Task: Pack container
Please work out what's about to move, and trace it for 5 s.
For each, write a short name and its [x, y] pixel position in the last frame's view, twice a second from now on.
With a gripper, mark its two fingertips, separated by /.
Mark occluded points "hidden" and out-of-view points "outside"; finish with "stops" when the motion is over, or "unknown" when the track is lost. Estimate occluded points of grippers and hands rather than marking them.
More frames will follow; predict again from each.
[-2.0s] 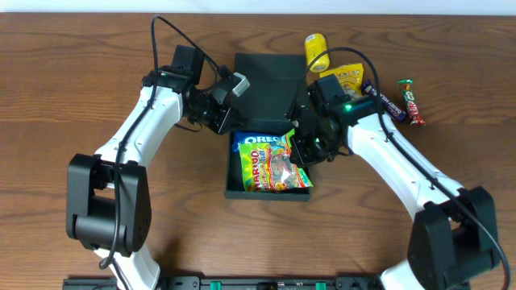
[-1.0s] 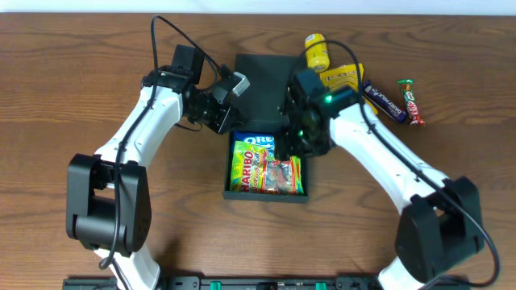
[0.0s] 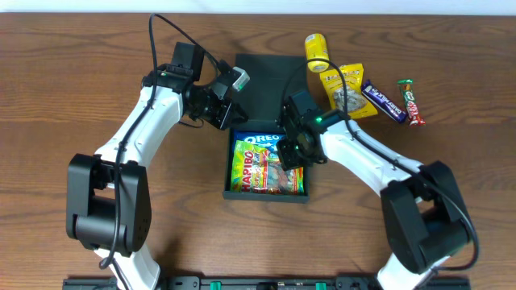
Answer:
robot's left gripper: [246, 118]/[247, 118] [246, 117]/[247, 117] [247, 115]/[247, 116] [247, 115]/[247, 115] [248, 109]/[248, 109] [221, 93]/[222, 93] [213, 87]/[213, 87] [213, 87]/[213, 87] [212, 87]/[213, 87] [211, 87]/[211, 87] [210, 82]/[211, 82]
robot's right gripper: [287, 162]/[287, 162] [289, 153]/[289, 153] [295, 157]/[295, 157] [296, 159]/[296, 159] [274, 122]/[274, 122] [258, 156]/[258, 156] [252, 165]/[252, 165] [261, 144]/[261, 144] [362, 76]/[362, 76] [360, 80]/[383, 85] [349, 92]/[367, 104]

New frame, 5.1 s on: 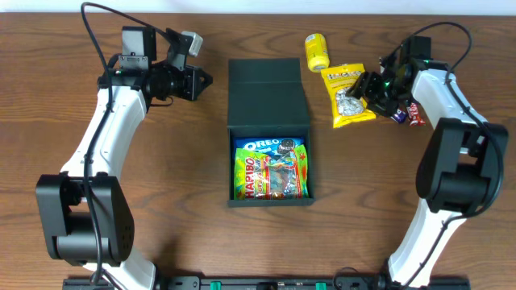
yellow Hacks bag: [348, 95] [346, 95] [336, 90] [333, 93] [293, 121] [281, 171] [279, 175] stops
robot's left gripper: [210, 78]/[211, 79] [210, 69]/[211, 69] [210, 69]/[210, 69] [202, 66]/[202, 66] [181, 61]/[182, 61] [182, 63]/[183, 63] [183, 68]/[184, 68] [183, 68]/[184, 68] stops
robot's right gripper: [348, 93]/[366, 105] [339, 97]/[362, 106] [340, 101]/[344, 102] [344, 86]/[346, 86] [297, 127]/[297, 127] [292, 178]/[292, 177] [284, 187]/[291, 175] [277, 150]/[284, 139] [292, 175]/[292, 175] [293, 181]/[293, 181] [293, 175]/[293, 175]

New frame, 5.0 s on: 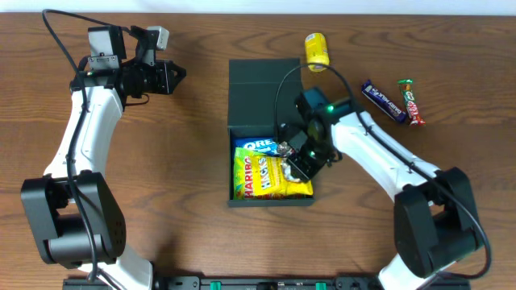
robot's left gripper: [183, 72]/[184, 72] [183, 72]/[184, 72] [183, 72]/[184, 72] [183, 72]/[183, 72] [182, 73]/[183, 73] [182, 73]/[182, 73] [182, 73]/[182, 73] [182, 73]/[182, 73] [181, 66]/[182, 66] [175, 42]/[176, 43] [172, 41]/[173, 41]
robot's right gripper: [293, 175]/[293, 175] [283, 160]/[283, 160] [274, 184]/[274, 184] [273, 176]/[273, 176] [285, 167]/[285, 167] [295, 179]/[295, 179] [283, 144]/[283, 144] [303, 73]/[303, 73] [322, 63]/[322, 63] [323, 30]/[350, 30] [302, 43]/[333, 38]

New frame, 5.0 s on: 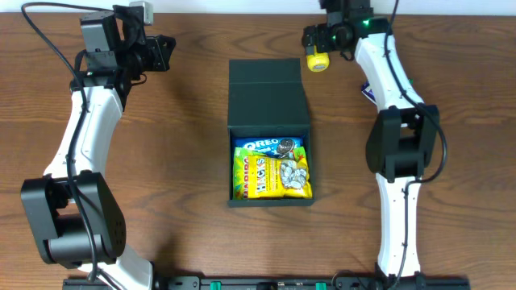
small yellow bottle: [317, 52] [317, 52] [317, 51] [317, 48] [318, 45] [317, 29] [333, 76] [264, 145] [245, 158] [238, 171] [238, 171]
robot's left gripper: [172, 41]/[173, 41] [171, 41]/[172, 41] [169, 40]/[170, 40] [168, 40]/[169, 40] [168, 40]/[169, 40] [169, 41]/[169, 41] [173, 66]/[174, 66] [192, 101]/[193, 101] stops
robot's right gripper: [303, 42]/[334, 37] [305, 53]/[335, 48] [305, 56]/[332, 50] [308, 61]/[327, 57] [310, 53]/[327, 49] [309, 39]/[330, 34] [324, 93]/[347, 86] [255, 163]/[276, 156] [236, 169]/[257, 168] [227, 173]/[262, 171] [309, 108]/[355, 105]

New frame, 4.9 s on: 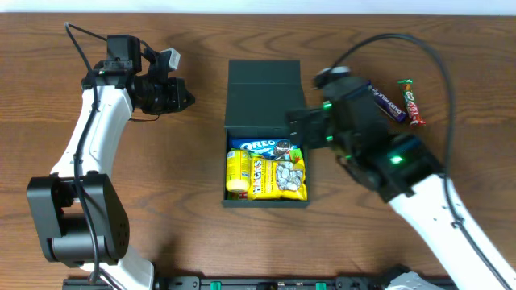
red and green KitKat bar: [411, 102] hidden [411, 102] [411, 102] [411, 102] [411, 102] [410, 102] [411, 95] [413, 87] [415, 78] [344, 74]
robot's left gripper: [193, 99]/[193, 99] [192, 95]/[193, 95] [192, 83]/[192, 83] [190, 67]/[191, 67] [190, 66]/[191, 66] [190, 66]/[191, 66] [190, 66]/[191, 66] [190, 65]/[191, 66] [190, 65]/[191, 65] [190, 63]/[191, 63] [179, 57]/[180, 57]
robot's right gripper: [292, 113]/[336, 109] [372, 99]/[417, 99] [404, 89]/[443, 98] [392, 93]/[422, 102] [400, 91]/[427, 100] [398, 109]/[424, 113] [401, 113]/[422, 115] [398, 114]/[413, 116] [399, 115]/[405, 116] [400, 99]/[404, 100] [347, 78]/[351, 76]

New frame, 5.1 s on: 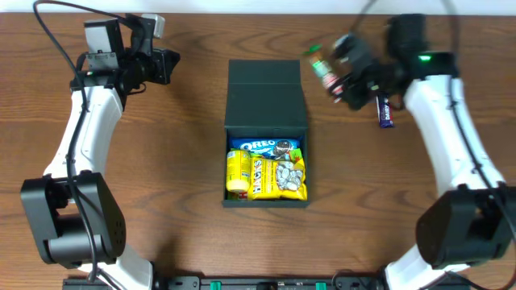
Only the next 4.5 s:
red and green KitKat bar: [326, 73] [254, 132] [255, 135] [256, 139] stops
purple Dairy Milk bar: [384, 102] [384, 102] [384, 102] [384, 102] [384, 102] [384, 102] [384, 102] [381, 101] [376, 81] [307, 99]
robot's left gripper: [176, 55]/[177, 56] [174, 54]/[175, 54] [174, 54]/[175, 54] [174, 54]/[175, 54] [173, 54]/[175, 54] [173, 54]/[176, 54] [173, 54]/[176, 54] [172, 54]/[176, 54] [171, 50]/[175, 51] [167, 48]/[171, 49]
robot's right gripper: [326, 93]/[329, 90] [270, 142]/[271, 138] [268, 141]/[269, 137] [270, 138]/[278, 101] [328, 68]/[366, 52] [374, 102]/[405, 102] [371, 116]/[393, 117] [375, 118]/[383, 119] [370, 96]/[377, 97] [298, 123]/[301, 117]

